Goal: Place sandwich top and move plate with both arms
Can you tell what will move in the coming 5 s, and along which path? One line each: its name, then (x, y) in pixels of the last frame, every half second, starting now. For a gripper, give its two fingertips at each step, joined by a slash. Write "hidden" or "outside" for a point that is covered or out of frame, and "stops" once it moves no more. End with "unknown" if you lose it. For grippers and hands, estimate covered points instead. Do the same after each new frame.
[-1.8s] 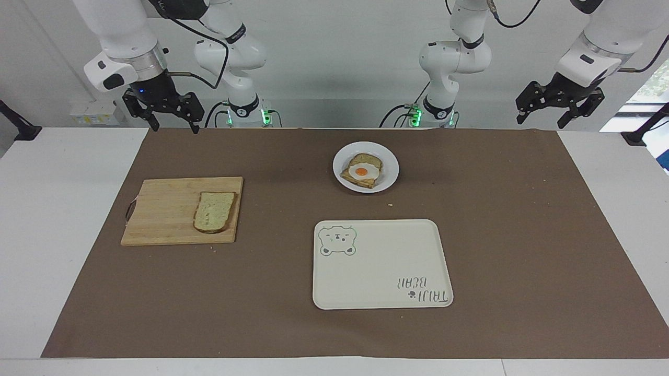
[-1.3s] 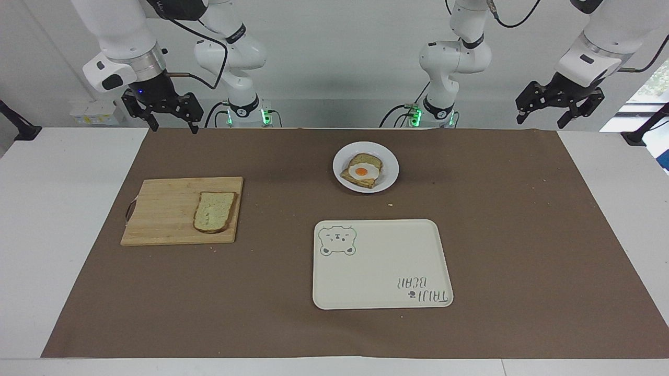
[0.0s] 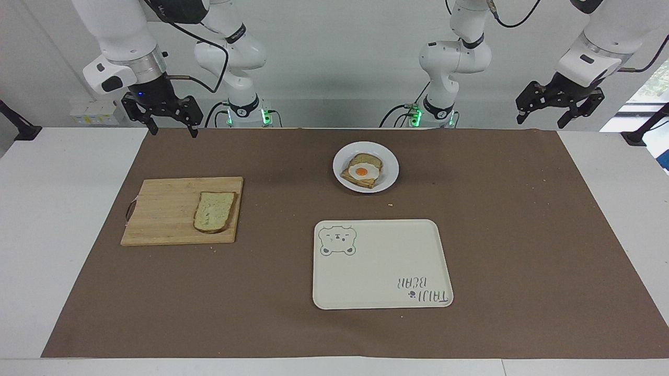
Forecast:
robot's right gripper: (157, 132)/(194, 134) (156, 132)/(194, 134) (156, 132)/(194, 134) (156, 132)/(194, 134) (156, 132)/(194, 134) (159, 148)/(195, 150) (172, 183)/(203, 184) (185, 203)/(212, 204) (183, 208)/(209, 208) (196, 209)/(208, 209) (200, 209)/(202, 209)

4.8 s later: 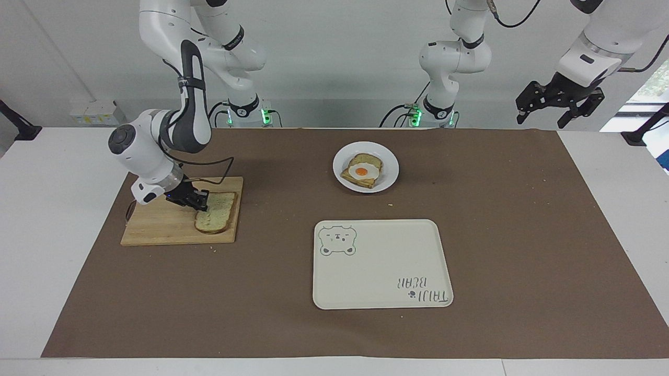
plain bread slice: (215, 211) (215, 212) (256, 195) (302, 184) (374, 170) (374, 170) (370, 171) stops
robot's left gripper: (522, 120)/(560, 124) (522, 120)/(560, 124) (522, 120)/(560, 124) (522, 120)/(560, 124) (522, 120)/(560, 124) (522, 120)/(560, 124) (522, 120)/(560, 124) (521, 120)/(560, 124) (520, 119)/(558, 123) (512, 121)/(548, 126) (474, 144)/(503, 153)
robot's right gripper: (200, 209)/(205, 209) (198, 207)/(201, 206) (228, 190)/(230, 190) (300, 178)/(302, 177) (361, 164)/(363, 164) (358, 166)/(360, 166) (344, 175)/(358, 173) (295, 186)/(325, 185) (239, 164)/(274, 167) (177, 127)/(213, 134) (125, 116)/(161, 124)

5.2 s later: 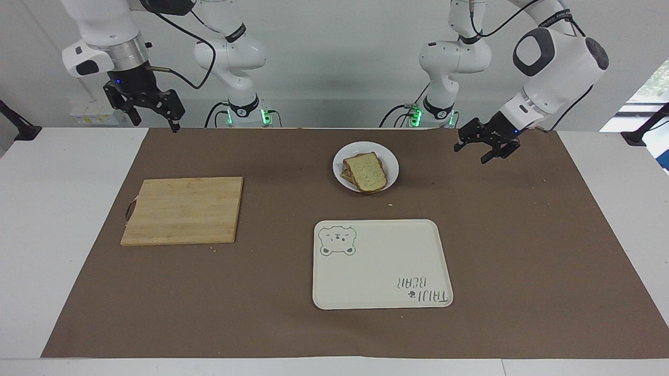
plain bread slice: (366, 171) (366, 171) (366, 171) (366, 171) (366, 171) (366, 171) (365, 171) (364, 174) (378, 189) (384, 210) (382, 237)
round white plate: (366, 167) (366, 167) (366, 167) (366, 167) (366, 167) (366, 167) (366, 167) (367, 169) (377, 184) (380, 204) (377, 229)
bread slice with fried egg: (363, 171) (363, 171) (363, 171) (363, 171) (363, 171) (363, 171) (363, 171) (364, 174) (373, 188) (376, 209) (373, 234)
robot's left gripper: (461, 149)/(486, 160) (432, 153)/(453, 166) (418, 155)/(435, 169) (393, 161)/(409, 173) (388, 162)/(401, 171) (386, 164)/(396, 171) (387, 167)/(389, 168) (394, 168)/(394, 169) (407, 182)/(408, 183) (412, 200)/(413, 201) (410, 227)/(410, 228)
robot's right gripper: (137, 122)/(174, 129) (160, 128)/(196, 133) stops

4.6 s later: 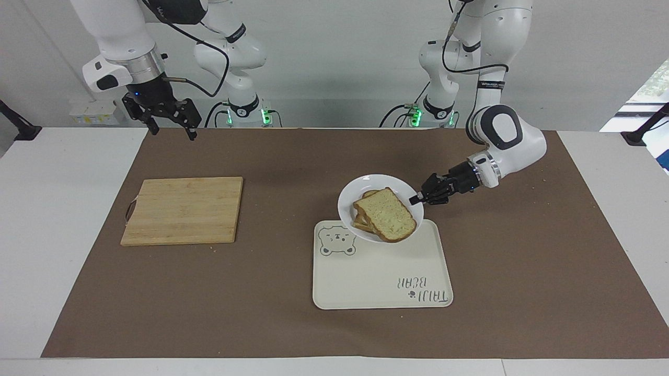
plain bread slice: (386, 214) (382, 242) (380, 261) (384, 270) stops
round white plate: (380, 208) (376, 234) (374, 252) (378, 259) stops
bread slice with fried egg: (376, 213) (372, 239) (371, 256) (374, 263) stops
robot's left gripper: (413, 205)/(414, 206) (407, 233)/(408, 233) (408, 249)/(409, 250) (410, 248)/(413, 250) (426, 238)/(440, 247) (465, 206)/(492, 217) (517, 146)/(555, 157) (525, 108)/(566, 117) (526, 103)/(566, 111) stops

